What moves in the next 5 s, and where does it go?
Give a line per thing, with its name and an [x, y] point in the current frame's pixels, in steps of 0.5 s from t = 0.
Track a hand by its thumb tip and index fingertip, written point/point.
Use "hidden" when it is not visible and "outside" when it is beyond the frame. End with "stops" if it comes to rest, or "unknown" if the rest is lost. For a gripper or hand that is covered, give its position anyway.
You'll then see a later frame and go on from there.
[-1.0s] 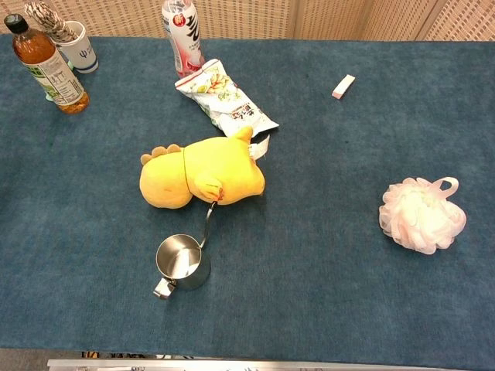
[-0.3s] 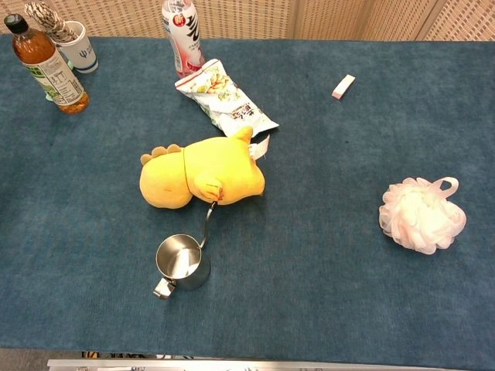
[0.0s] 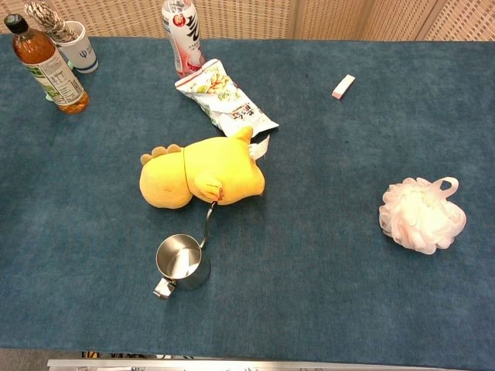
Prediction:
five-fingered robot hand: outside [12, 151]/[24, 76] [98, 151]/[128, 87] [158, 130]/[191, 97] [207, 134]/[233, 113] [243, 140]/[260, 122] [260, 155]/[273, 133] [227, 162]/[244, 134] [257, 135]/[271, 117] [275, 147]/[285, 126] [269, 155]/[277, 132]

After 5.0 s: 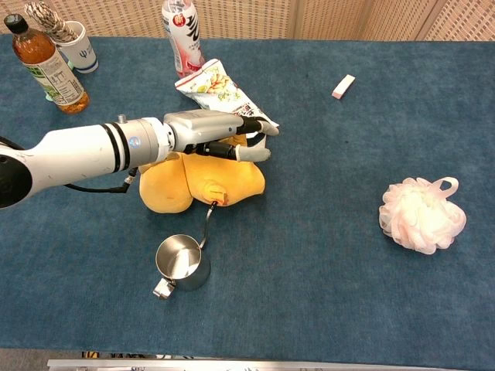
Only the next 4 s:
five-fingered robot hand: [269, 155]/[277, 132] [275, 140]/[284, 120] [289, 149]/[294, 126] [265, 154]/[269, 127] [280, 160]/[284, 134] [278, 160]/[282, 133] [233, 125]/[241, 96] [155, 116]/[163, 72] [66, 130]/[55, 46]

